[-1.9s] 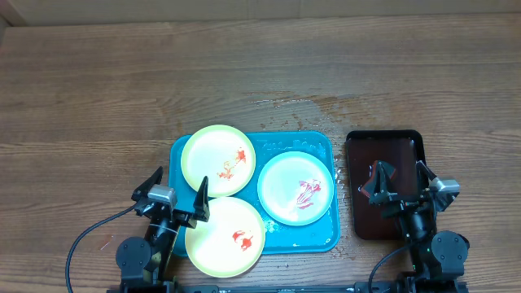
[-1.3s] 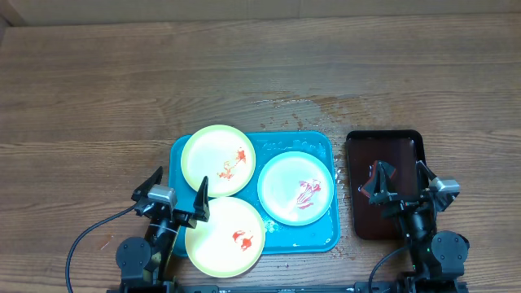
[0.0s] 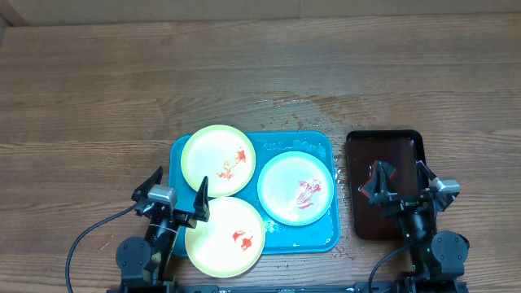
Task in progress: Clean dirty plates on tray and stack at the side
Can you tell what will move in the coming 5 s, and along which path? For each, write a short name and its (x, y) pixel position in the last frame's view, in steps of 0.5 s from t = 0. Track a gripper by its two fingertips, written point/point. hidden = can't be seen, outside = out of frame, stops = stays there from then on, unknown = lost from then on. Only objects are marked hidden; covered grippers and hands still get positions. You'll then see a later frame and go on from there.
robot's right gripper: (379, 164)/(417, 163) (379, 164)/(417, 163) (379, 164)/(417, 163) (379, 164)/(417, 163) (379, 164)/(417, 163) (379, 164)/(417, 163) (379, 164)/(417, 163) (380, 164)/(418, 163) (375, 170)/(413, 170) (386, 156)/(429, 160) (377, 155)/(420, 166)

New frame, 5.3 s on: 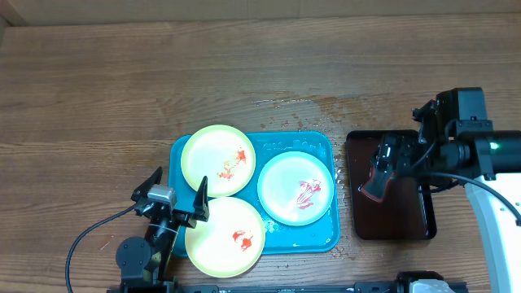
robot's left gripper: (162, 169)/(204, 177) (162, 169)/(204, 177) (162, 169)/(204, 177) (179, 172)/(217, 186) (185, 151)/(220, 156) (236, 139)/(273, 149) stops
robot's right gripper: (372, 157)/(414, 170) (372, 156)/(414, 168) (372, 157)/(413, 169) (371, 159)/(413, 171) (369, 158)/(410, 170) (380, 152)/(421, 173) (380, 153)/(415, 179) (374, 154)/(406, 180) (368, 161)/(402, 181) (380, 171)/(382, 172) (390, 166)/(392, 168)

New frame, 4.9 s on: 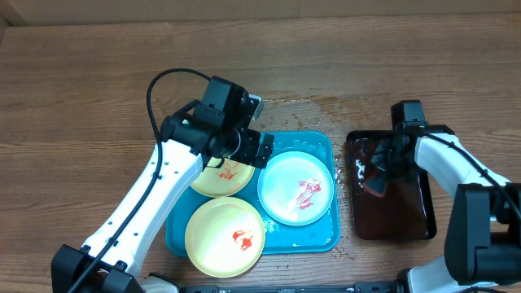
robot's right gripper: (386, 168)/(386, 168) (383, 162)/(415, 183) (378, 163)/(405, 193) (364, 167)/(382, 194) (373, 184)/(373, 185) (360, 178)/(382, 200) (374, 168)/(399, 189) (377, 161)/(390, 179) (386, 161)/(395, 181) (389, 167)/(393, 177) (390, 171)/(390, 171)

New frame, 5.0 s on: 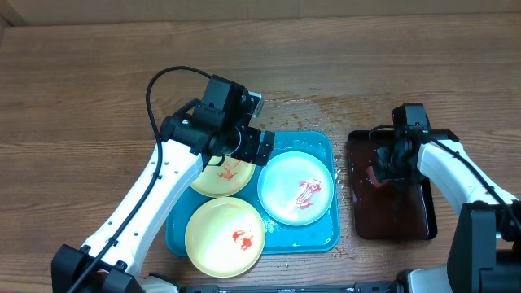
red and dark green sponge: (384, 169) (383, 173) (385, 173) (388, 173) (389, 172) (388, 172) (387, 171) (382, 176) (381, 179) (383, 174) (366, 174)
robot's left gripper: (235, 137)/(272, 148) (241, 135)/(267, 143) (256, 137)/(258, 138) (252, 170)/(267, 175) (260, 191)/(268, 192) (253, 185)/(264, 185) (260, 187)/(260, 187) (261, 186)/(261, 186) (261, 186)/(261, 186) (262, 185)/(262, 185) (265, 181)/(265, 181)
robot's right gripper: (390, 172)/(390, 172) (383, 172)/(383, 172) (391, 169)/(391, 169) (393, 169)/(393, 169) (392, 167)/(392, 167) (392, 165)/(392, 165) (389, 166)/(389, 166) (383, 181)/(383, 181) (383, 188)/(383, 188) (389, 168)/(389, 168) (368, 163)/(368, 163)

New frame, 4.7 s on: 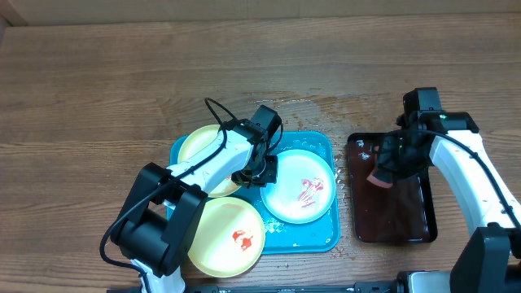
red and dark green sponge: (383, 170) (351, 177) (318, 184) (308, 186) (295, 182) (294, 179) (315, 181) (300, 183) (285, 185) (281, 186) (280, 186)
robot's right gripper: (386, 167)/(386, 167) (346, 163)/(346, 163) (312, 180)/(312, 180) (315, 188)/(315, 188) (294, 184)/(295, 184) (291, 180)/(291, 180) (324, 184)/(324, 184) (309, 204)/(309, 204) (288, 197)/(288, 197) (306, 172)/(306, 172) (317, 190)/(317, 190)

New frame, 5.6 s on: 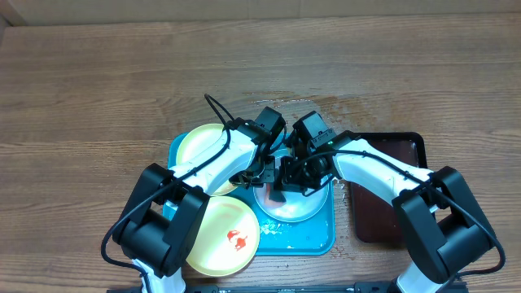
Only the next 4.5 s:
red and dark green sponge: (278, 186) (299, 171) (313, 182) (297, 186) (301, 179) (318, 173) (360, 181) (385, 186) stops
robot's right gripper: (278, 187)/(278, 187) (307, 169)/(307, 169) (323, 185)/(324, 185) (303, 188)/(303, 188) (298, 189)/(298, 189) (329, 162)/(329, 162) (397, 160)/(397, 160) (389, 187)/(389, 188) (370, 180)/(407, 198) (384, 122)/(425, 142)

